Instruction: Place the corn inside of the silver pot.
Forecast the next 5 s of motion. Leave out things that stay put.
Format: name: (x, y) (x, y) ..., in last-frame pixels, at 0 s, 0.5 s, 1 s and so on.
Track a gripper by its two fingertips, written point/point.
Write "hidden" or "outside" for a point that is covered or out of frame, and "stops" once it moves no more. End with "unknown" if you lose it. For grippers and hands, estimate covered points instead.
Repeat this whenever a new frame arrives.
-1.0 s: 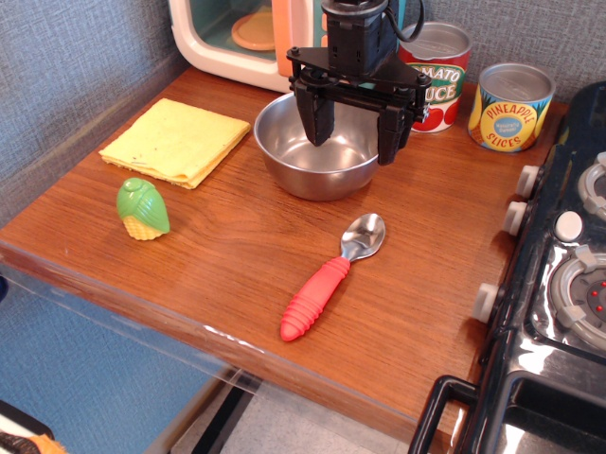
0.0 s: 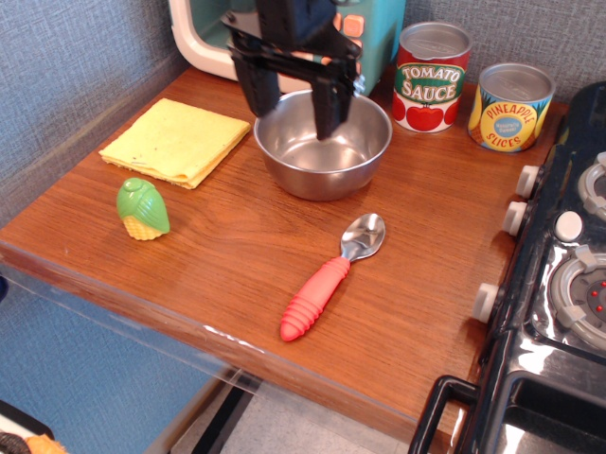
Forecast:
green and yellow toy corn: (143, 209) (143, 209) (143, 209) (143, 209) (145, 210) (166, 181) (187, 152) (246, 130) (329, 112) (323, 145) (322, 147)
black robot gripper: (264, 115)/(325, 138) (190, 124)/(250, 144) (122, 166)/(181, 183) (106, 190)/(164, 210) (109, 211)/(168, 232) (131, 184)/(189, 202) (153, 157)/(209, 172) (214, 137)/(267, 148) (300, 120)/(349, 129) (299, 119)/(360, 131) (296, 96)/(356, 110)

